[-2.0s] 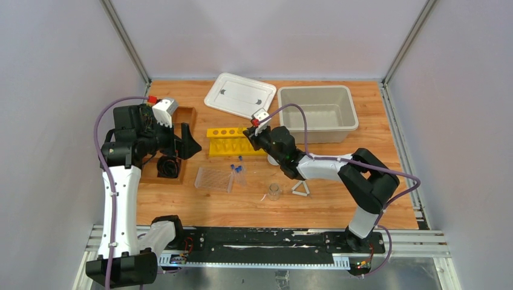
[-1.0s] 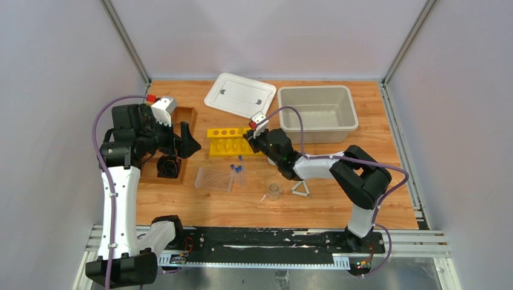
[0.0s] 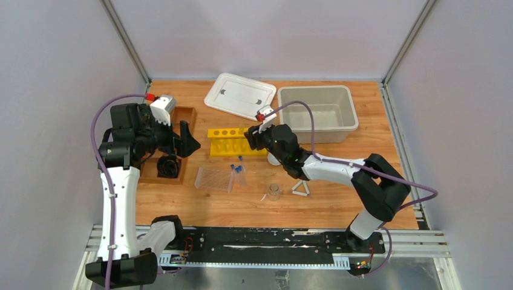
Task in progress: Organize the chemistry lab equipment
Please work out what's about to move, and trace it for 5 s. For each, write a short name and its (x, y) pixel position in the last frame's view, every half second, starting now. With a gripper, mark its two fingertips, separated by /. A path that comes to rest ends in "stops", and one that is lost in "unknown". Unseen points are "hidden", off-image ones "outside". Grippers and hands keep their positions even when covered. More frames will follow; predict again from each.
blue-capped test tube: (243, 165) hidden hidden hidden hidden hidden hidden hidden (218, 141) (197, 135) (193, 135)
robot's left gripper: (180, 137)/(200, 144) (179, 137)/(199, 144) (178, 137)/(199, 144) (178, 137)/(199, 144) (177, 137)/(199, 144) (177, 137)/(198, 144) (177, 137)/(198, 145) (177, 137)/(198, 145) (183, 140)/(202, 150) (194, 144)/(205, 152) (198, 148)/(200, 149)
robot's right gripper: (244, 133)/(253, 128) (237, 158)/(240, 156) (239, 159)/(243, 157) (239, 159)/(243, 157) (237, 160)/(243, 158) (241, 163)/(246, 160) (242, 164)/(246, 162) (245, 162)/(246, 161) (218, 141)/(220, 140) (194, 135)/(196, 135) (191, 135)/(193, 135)

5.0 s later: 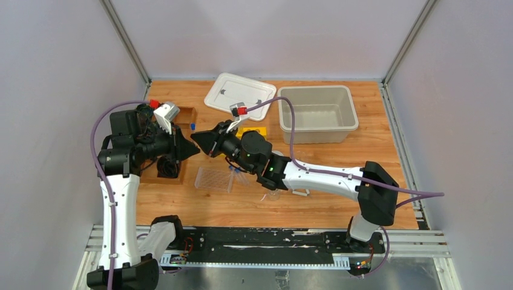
blue-capped test tube: (193, 135) (193, 138) (193, 139) (193, 140) (212, 153) (206, 167) (200, 174) (201, 175) stops
robot's left gripper: (198, 148)/(200, 149) (196, 148)/(198, 150) (196, 150)/(198, 152) (196, 151)/(198, 153) (176, 141)/(197, 149) (162, 141)/(187, 143) (165, 143)/(189, 146) (167, 145)/(190, 148) (163, 137)/(187, 139) (159, 135)/(184, 138) (158, 140)/(183, 144)
robot's right gripper: (191, 135)/(193, 135) (194, 123)/(202, 119) (189, 137)/(196, 132) (191, 135)/(192, 134) (209, 142)/(211, 141) (202, 162)/(203, 160) (197, 168)/(198, 166) (197, 167)/(198, 165) (199, 170)/(200, 168) (202, 173)/(209, 162) (221, 158)/(231, 151)

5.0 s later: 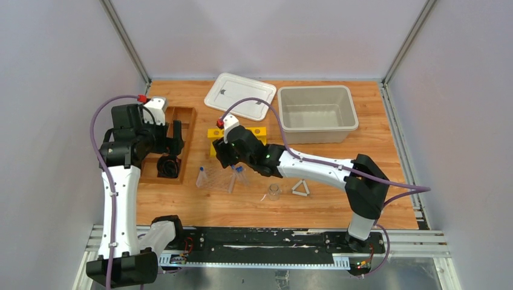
blue-capped test tube: (244, 175) (244, 175) (244, 175) (244, 174) (236, 162) (222, 145) (204, 137) (192, 137) (190, 140) stops
robot's left gripper: (158, 139)/(183, 143) (157, 143)/(182, 147) (155, 134)/(181, 139) (156, 135)/(182, 142) (165, 140)/(189, 148) (178, 144)/(198, 154) (191, 148)/(204, 156) (197, 149)/(202, 152) (196, 151)/(198, 152) stops
robot's right gripper: (217, 156)/(229, 148) (239, 168)/(244, 166) (243, 171)/(249, 168) (245, 173)/(248, 171) (242, 160)/(242, 160) (221, 145)/(221, 145) (201, 134)/(202, 134) (189, 137)/(190, 137) (189, 137)/(199, 133) (185, 135)/(193, 131) (190, 138)/(190, 138)

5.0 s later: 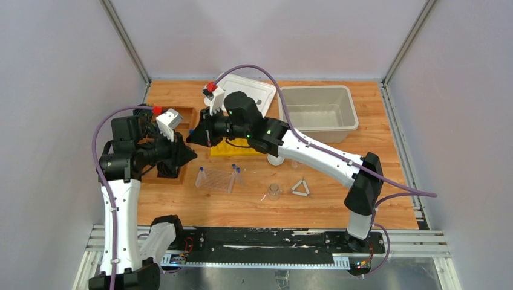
blue-capped test tube: (191, 141) (219, 154) (204, 174) (200, 179) stops
robot's left gripper: (194, 152)/(197, 154) (174, 140)/(195, 148) (165, 140)/(188, 145) stops
robot's right gripper: (190, 138)/(190, 138) (216, 148)/(216, 148) (201, 174)/(201, 174) (198, 175)/(199, 174) (197, 174)/(197, 173) (197, 176)/(197, 176) (197, 178)/(197, 178) (196, 180)/(198, 177) (198, 185)/(203, 176) (227, 165)/(245, 155) (241, 168)/(249, 165)

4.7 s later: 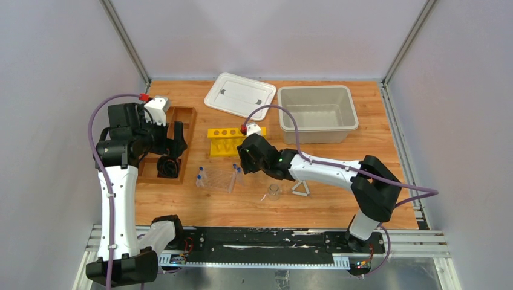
blue-capped test tube: (240, 177) (240, 177) (241, 177) (243, 175) (239, 164) (215, 141) (200, 138) (194, 141) stops
robot's left gripper: (162, 139)/(187, 145) (162, 139)/(186, 145) (162, 139)/(186, 145) (162, 139)/(186, 145) (165, 140)/(189, 146) (176, 144)/(197, 152) (184, 147)/(201, 155) (192, 148)/(200, 152) (196, 150)/(199, 152) stops
robot's right gripper: (242, 164)/(251, 160) (239, 171)/(248, 168) (239, 171)/(244, 169) (240, 171)/(244, 170) (237, 151)/(237, 151) (212, 133)/(212, 133) (198, 133)/(198, 133) (191, 137)/(191, 137) (192, 138)/(192, 138) (190, 142)/(200, 140) (191, 146)/(198, 143)

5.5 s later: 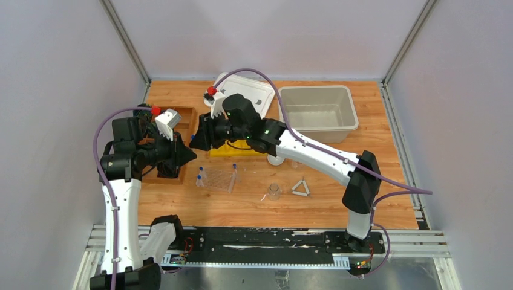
blue-capped test tube: (193, 145) (202, 145) (214, 160) (213, 169) (213, 172) stops
robot's left gripper: (195, 153)/(197, 154) (189, 150)/(202, 157) (174, 148)/(196, 153) (172, 148)/(194, 153) (171, 148)/(194, 152) (171, 147)/(194, 152) stops
robot's right gripper: (191, 144)/(196, 141) (195, 140)/(196, 139) (218, 160)/(219, 159) (208, 163)/(209, 162) (210, 168)/(211, 167) (210, 169)/(211, 168) (210, 173)/(214, 168) (219, 164)/(227, 158) (241, 176)/(248, 173) (239, 181)/(246, 177) (234, 177)/(241, 173)

